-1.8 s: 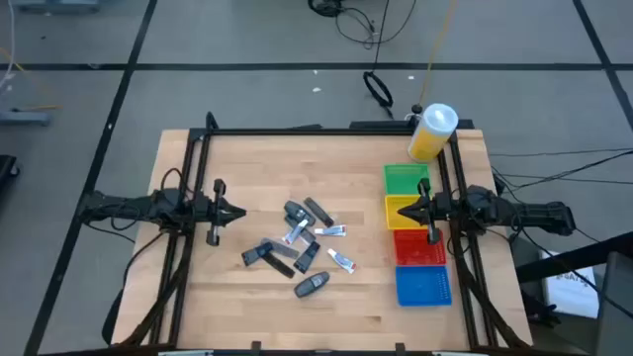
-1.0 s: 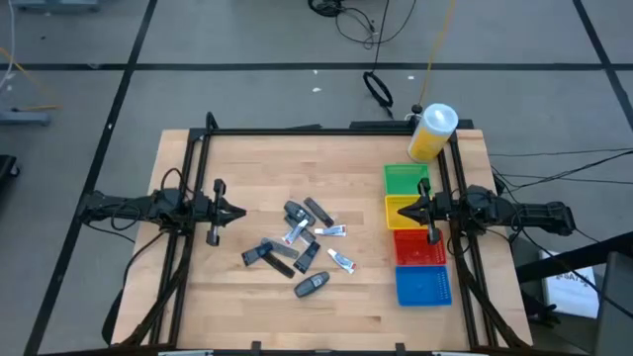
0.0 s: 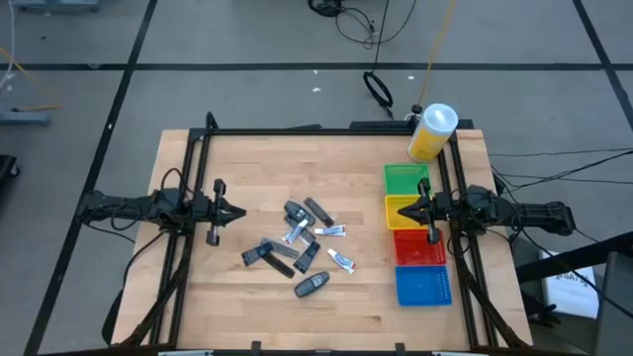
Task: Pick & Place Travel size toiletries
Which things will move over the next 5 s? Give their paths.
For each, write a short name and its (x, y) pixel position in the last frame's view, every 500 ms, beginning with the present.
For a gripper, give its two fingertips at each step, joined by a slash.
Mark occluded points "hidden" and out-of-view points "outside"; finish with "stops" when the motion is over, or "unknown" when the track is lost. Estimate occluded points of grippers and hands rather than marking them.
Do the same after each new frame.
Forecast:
dark gray deodorant stick: (299, 213) (299, 213) (299, 213) (299, 213) (299, 213) (299, 213) hidden hidden hidden (404, 180) hidden
robot's left gripper: (248, 211)/(247, 213) (247, 211)/(247, 213) (240, 194)/(240, 196) (262, 186)/(262, 187) (278, 198)/(280, 205) (281, 201)/(284, 211) (290, 208)/(292, 214) (282, 191)/(286, 196) stops
robot's right gripper: (397, 215)/(397, 215) (401, 208)/(401, 208) (385, 209)/(385, 209) (349, 213)/(349, 210) (318, 214)/(321, 202) (293, 220)/(298, 202) (295, 216)/(301, 203) (308, 209)/(312, 198) (390, 184)/(394, 172) (400, 187)/(402, 176) (407, 184)/(410, 169)

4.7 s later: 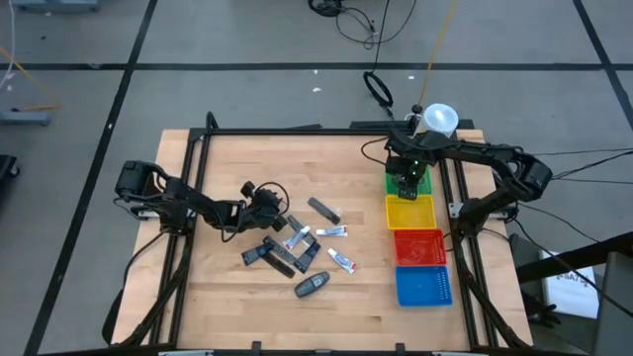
white toothpaste tube: (332, 231) (332, 231) (332, 231) (332, 231) (332, 228) hidden hidden hidden (402, 216) stops
robot's left gripper: (279, 193)/(283, 197) (279, 193)/(283, 197) (280, 193)/(285, 198) (281, 197)/(285, 202) (281, 197)/(285, 202) (280, 197)/(284, 202) (280, 197)/(284, 202) (280, 197)/(284, 202) (284, 199)/(288, 205) (318, 215)/(319, 215) (324, 216)/(324, 216)
robot's right gripper: (402, 188)/(404, 176) (403, 177)/(407, 162) (348, 200)/(354, 185) (324, 236)/(328, 221) (327, 232)/(328, 228) (382, 217)/(382, 217) (403, 212)/(403, 210) (396, 200)/(398, 191) (328, 200)/(333, 189) (327, 208)/(333, 199) (326, 215)/(331, 207)

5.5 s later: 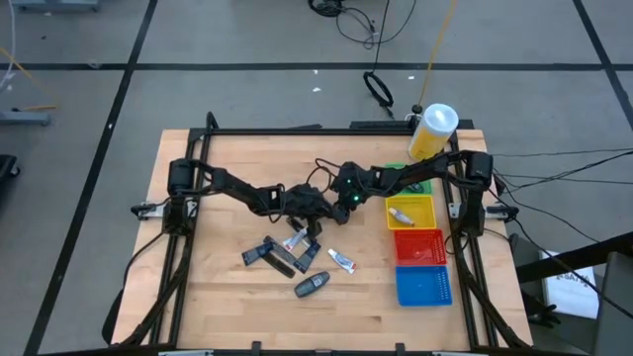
white toothpaste tube: (342, 261) (342, 261) (342, 261) (342, 261) (342, 261) (342, 261) (342, 261) (342, 261) (342, 261) (343, 262) (385, 243)
dark folding comb: (323, 211) (343, 200) (394, 226) (416, 247) stops
robot's right gripper: (327, 219)/(330, 214) (337, 201)/(337, 200) (411, 233)/(411, 233) (421, 252)/(421, 251) (415, 251)/(416, 247) (400, 245)/(404, 238) (354, 241)/(350, 232) (339, 264)/(340, 249) (342, 269)/(344, 256) (348, 265)/(348, 264) (395, 251)/(395, 251)

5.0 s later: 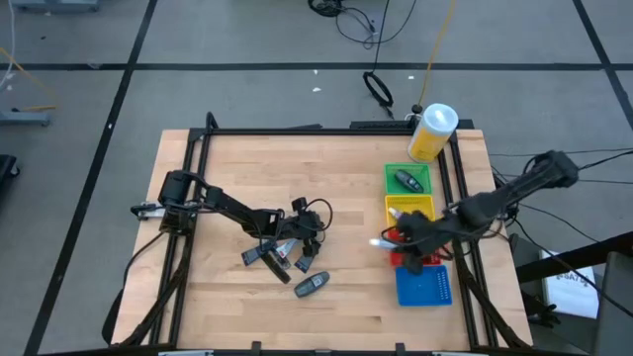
white toothpaste tube: (385, 243) (410, 269) (420, 290) (417, 292) (418, 289) stops
robot's left gripper: (324, 223)/(325, 224) (324, 222)/(325, 223) (324, 214)/(324, 215) (324, 216)/(324, 217) (324, 216)/(324, 217) (311, 184)/(312, 186) (305, 176)/(306, 177) (326, 183)/(327, 184) stops
robot's right gripper: (395, 251)/(395, 251) (434, 275)/(435, 274) (429, 296)/(429, 295) (428, 299)/(431, 295) (387, 251)/(386, 247) (352, 205)/(354, 199) (384, 248)/(382, 236) (415, 288)/(414, 276) (421, 296)/(416, 284) (416, 297)/(411, 288) (422, 299)/(422, 299)

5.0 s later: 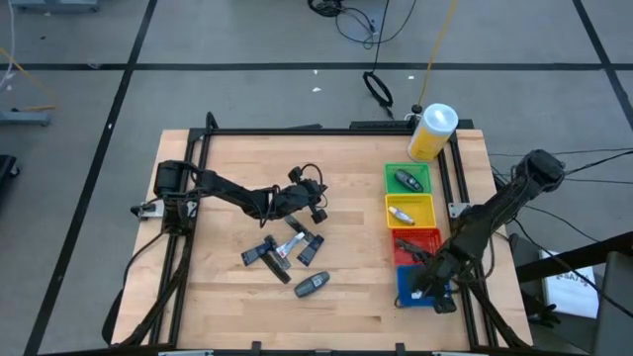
dark gray deodorant stick: (312, 285) (312, 285) (312, 285) (312, 285) (312, 285) (312, 285) (313, 284) (322, 281) (361, 227) (403, 182) (404, 184)
white toothpaste tube: (423, 289) (408, 213) (408, 207) hidden hidden (409, 206) stops
white and blue toothpaste tube: (290, 244) (290, 244) (290, 244) (290, 244) (290, 244) (290, 244) (290, 244) (290, 244) (291, 235) (293, 218) (293, 219)
robot's left gripper: (327, 185)/(328, 186) (327, 185)/(328, 186) (328, 188)/(328, 189) (309, 189)/(309, 190) (272, 202)/(273, 203) (279, 222)/(280, 223) (280, 248)/(281, 249) (289, 256)/(289, 258) (286, 232)/(287, 233) (297, 214)/(298, 215) (300, 212)/(300, 213)
robot's right gripper: (422, 299)/(422, 299) (403, 218)/(403, 216) (401, 211)/(403, 205) (361, 202)/(363, 193) (342, 231)/(340, 219) (328, 261)/(324, 244) (313, 300)/(305, 281) (313, 294)/(308, 281) (363, 217)/(365, 203) (392, 183)/(397, 173) (389, 180)/(398, 166)

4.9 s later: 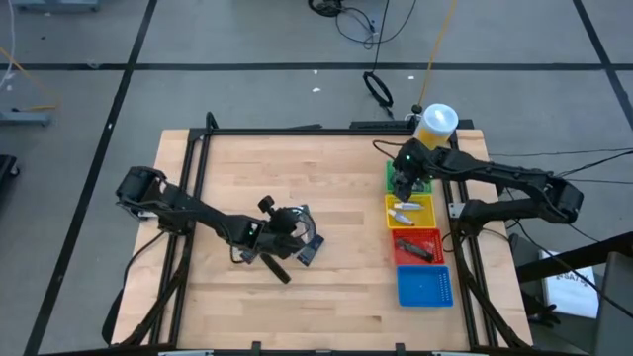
white and blue toothpaste tube: (292, 219) (296, 220) (300, 221) (305, 225) (313, 234) (320, 234) (322, 235) (332, 232) (378, 218) (408, 211) (411, 211)
robot's left gripper: (300, 211)/(301, 212) (288, 205)/(289, 206) (292, 214)/(300, 222) (298, 227)/(300, 229) (323, 240)/(323, 242) (328, 237)/(328, 238) (329, 236)/(329, 237) (328, 233)/(327, 238) (321, 211)/(324, 226) (319, 208)/(324, 224) (314, 204)/(320, 220)
robot's right gripper: (392, 183)/(401, 168) (356, 209)/(359, 192) (345, 240)/(347, 224) (345, 240)/(347, 223) (340, 240)/(338, 224) (336, 238)/(335, 230) (330, 241)/(327, 233) (327, 244)/(327, 243) (379, 219)/(379, 218) (409, 213)/(409, 211) (399, 208)/(404, 198)

